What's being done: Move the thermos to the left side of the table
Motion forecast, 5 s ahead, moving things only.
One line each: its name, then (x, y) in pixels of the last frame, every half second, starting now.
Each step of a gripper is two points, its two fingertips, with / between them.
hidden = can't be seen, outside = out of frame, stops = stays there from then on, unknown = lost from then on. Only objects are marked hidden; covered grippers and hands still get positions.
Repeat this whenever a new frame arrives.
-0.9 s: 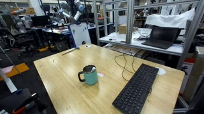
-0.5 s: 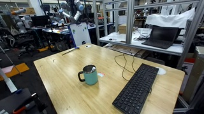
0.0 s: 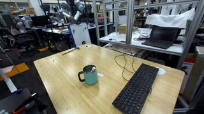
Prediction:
gripper: outside outside (27, 14)/(32, 14) (46, 28)/(49, 27) (49, 36)/(54, 34) (50, 38)/(55, 35) (66, 54)/(67, 48) (73, 68)/(71, 61) (75, 72)/(74, 64) (77, 73)/(76, 65) (77, 78)/(77, 70)

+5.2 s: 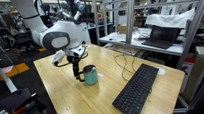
teal thermos mug with black handle: (89, 75) (89, 75) (89, 74) (88, 74) (87, 71) (84, 66) (83, 62) (82, 60) (82, 60) stops
gripper: (78, 78)/(78, 70) (80, 79)/(81, 71) (80, 78)/(81, 73) (80, 77)/(80, 75) (79, 73)/(78, 71) (76, 68)/(75, 67) (79, 65)/(77, 65) (79, 62)/(77, 62) (80, 63)/(76, 63) (84, 62)/(75, 62) (86, 61)/(77, 60)

